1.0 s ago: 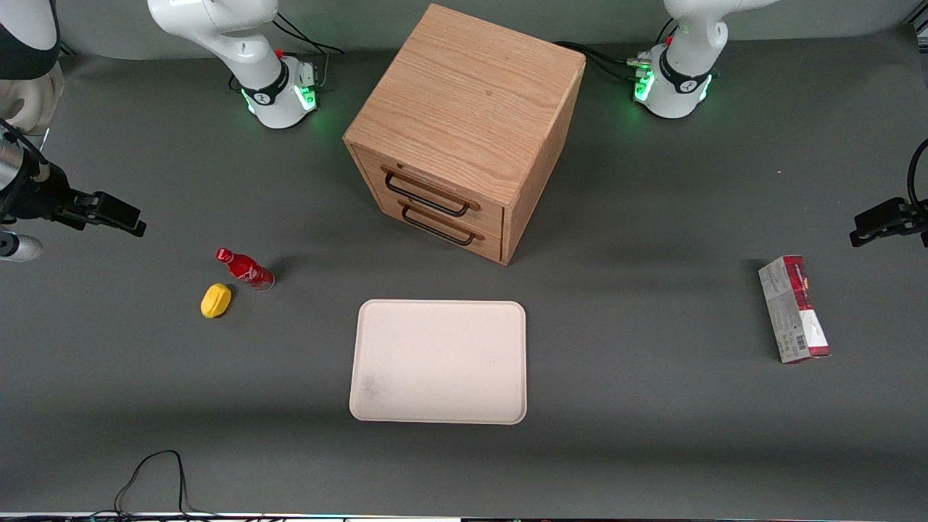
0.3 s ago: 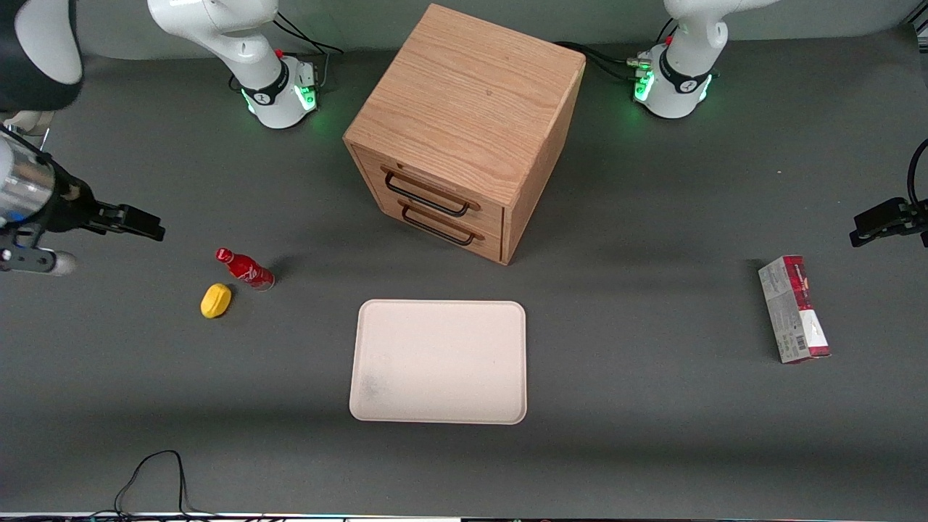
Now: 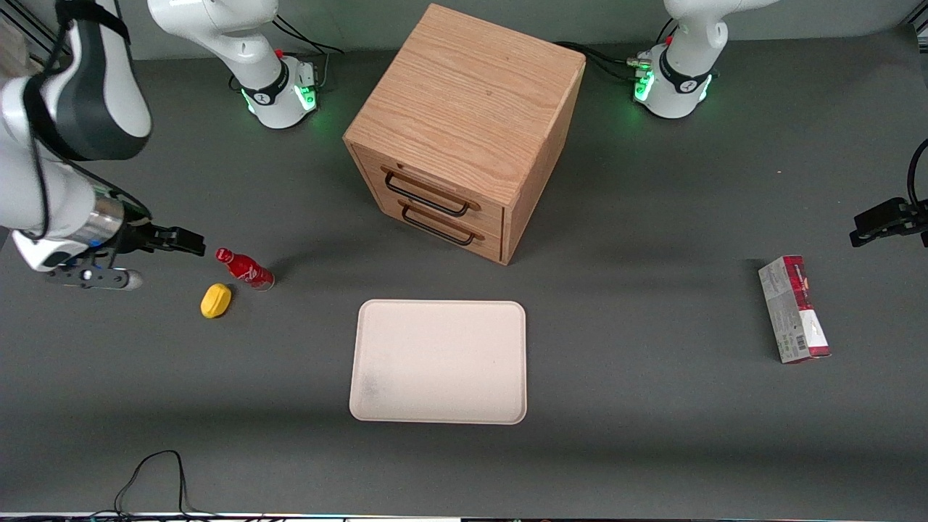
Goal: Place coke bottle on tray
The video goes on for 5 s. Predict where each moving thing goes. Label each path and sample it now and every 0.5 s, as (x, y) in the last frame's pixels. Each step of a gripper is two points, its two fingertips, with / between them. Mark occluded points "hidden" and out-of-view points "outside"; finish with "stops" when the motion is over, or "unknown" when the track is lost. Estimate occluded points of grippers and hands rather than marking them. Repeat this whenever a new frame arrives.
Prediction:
red coke bottle: (246, 268) (246, 268) (247, 268) (248, 271) (233, 273) (205, 284) (230, 308) (299, 343) (361, 376) (365, 377) (369, 378)
gripper: (155, 248)/(201, 251) (202, 258)/(242, 260) (216, 261)/(254, 262) (229, 264)/(244, 264) (215, 264)/(231, 264) (167, 276)/(186, 277) (188, 285)/(210, 285) (296, 335)/(317, 336) (346, 369)/(364, 370) (350, 375)/(373, 377) (334, 380)/(379, 382)

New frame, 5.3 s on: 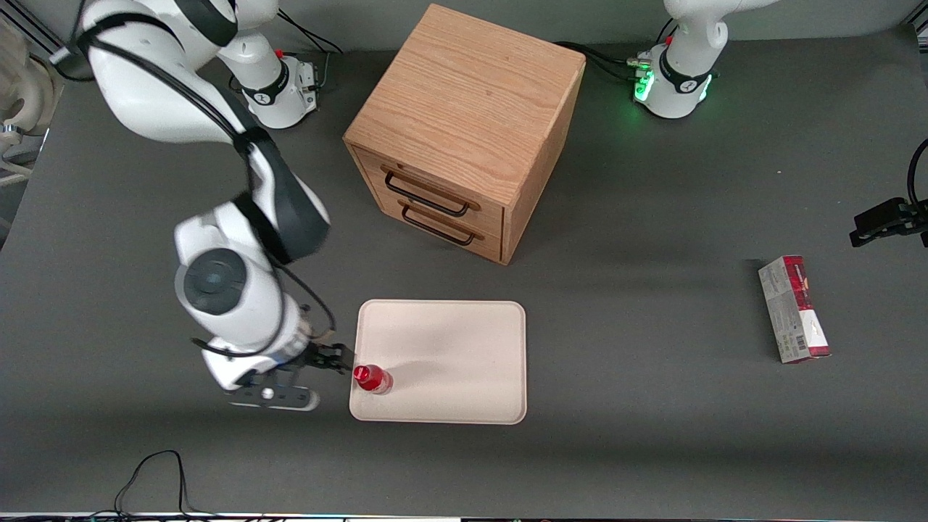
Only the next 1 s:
gripper: (290, 364)/(340, 367) (169, 311)/(223, 313) (108, 231)/(160, 233)

